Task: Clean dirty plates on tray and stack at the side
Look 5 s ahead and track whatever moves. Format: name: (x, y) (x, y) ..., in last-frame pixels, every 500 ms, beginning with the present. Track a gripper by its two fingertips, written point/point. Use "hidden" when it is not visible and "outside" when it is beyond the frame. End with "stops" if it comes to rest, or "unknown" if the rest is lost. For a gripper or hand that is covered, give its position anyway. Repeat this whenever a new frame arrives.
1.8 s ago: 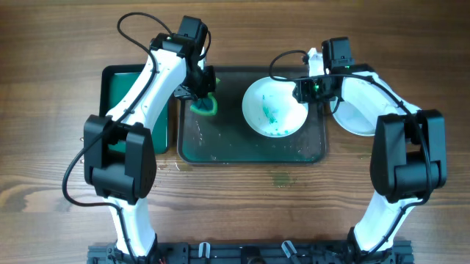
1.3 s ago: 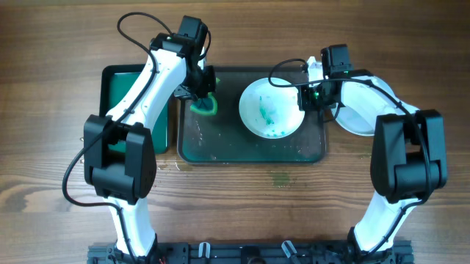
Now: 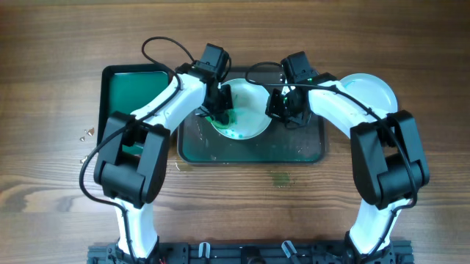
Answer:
white plate: (241, 109) (241, 106) (235, 106) (232, 117) (230, 112) (226, 117) (229, 120) (226, 118) (223, 116) (225, 121) (228, 110)
green sponge: (222, 112) (236, 108) (224, 103) (225, 123) (247, 110) (221, 113) (228, 119) (223, 115) (215, 110) (222, 122) (234, 114)
robot's left gripper: (223, 110)/(223, 110) (250, 117)/(250, 117) (217, 101)/(217, 101) (229, 125)/(229, 125) (247, 107)/(247, 107) (207, 102)/(207, 102) (229, 122)/(229, 122) (246, 101)/(247, 101) (205, 104)/(205, 104) (220, 126)/(220, 126) (238, 113)/(238, 113)
robot's right gripper: (270, 115)/(270, 115) (270, 114)/(270, 115) (266, 115)/(266, 115) (262, 120)/(262, 120) (260, 119)/(261, 119) stops

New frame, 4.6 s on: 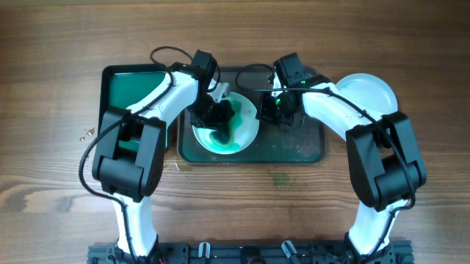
white plate: (225, 122) (228, 106) (227, 108) (229, 107) (247, 101) (274, 92) (300, 82) (305, 83) (300, 88) (288, 97) (314, 101)
green sponge: (224, 125) (236, 111) (208, 98) (203, 87) (200, 90) (203, 97) (205, 104) stops
robot's left gripper: (229, 129)/(229, 129) (236, 110)/(236, 110) (206, 95)/(206, 95) (201, 83)/(201, 83) (197, 85)/(197, 85) (202, 102)/(202, 102) stops
robot's right gripper: (258, 117)/(258, 117) (258, 116)/(259, 116) (259, 114)/(259, 114) (257, 115)/(257, 115) (288, 102)/(288, 102) (313, 96)/(313, 96) (323, 86)/(323, 86) (327, 88)/(327, 88) (318, 95)/(319, 95) (314, 98)/(314, 98) (363, 94)/(364, 95)

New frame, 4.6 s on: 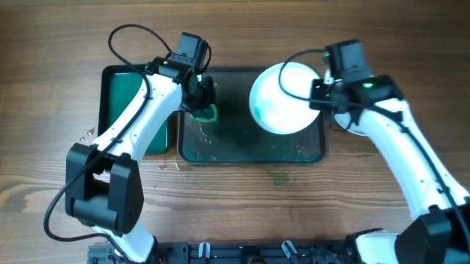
white plate: (286, 98) (321, 101) (356, 104) (364, 104) stops
green sponge: (206, 105) (206, 104) (206, 104) (206, 103) (145, 106) stops
robot's left gripper: (203, 101)/(204, 101) (204, 100)/(204, 100) (204, 100)/(204, 100) (204, 100)/(204, 100) (146, 103)/(146, 103) (125, 108)/(159, 99) (130, 87)/(167, 78) stops
robot's right gripper: (322, 96)/(322, 96) (376, 96)/(377, 96) (391, 115)/(395, 117) (376, 90)/(393, 101) (317, 86)/(337, 89) (313, 93)/(337, 96) (327, 109)/(365, 109) (337, 129)/(378, 127) (342, 99)/(387, 93) (330, 132)/(371, 123) (324, 139)/(361, 132)

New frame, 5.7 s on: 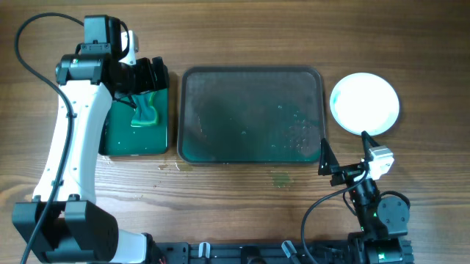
robot's left gripper: (131, 87)/(167, 78) (127, 77)/(163, 68) (124, 112)/(164, 113) (130, 136)/(170, 140) stops

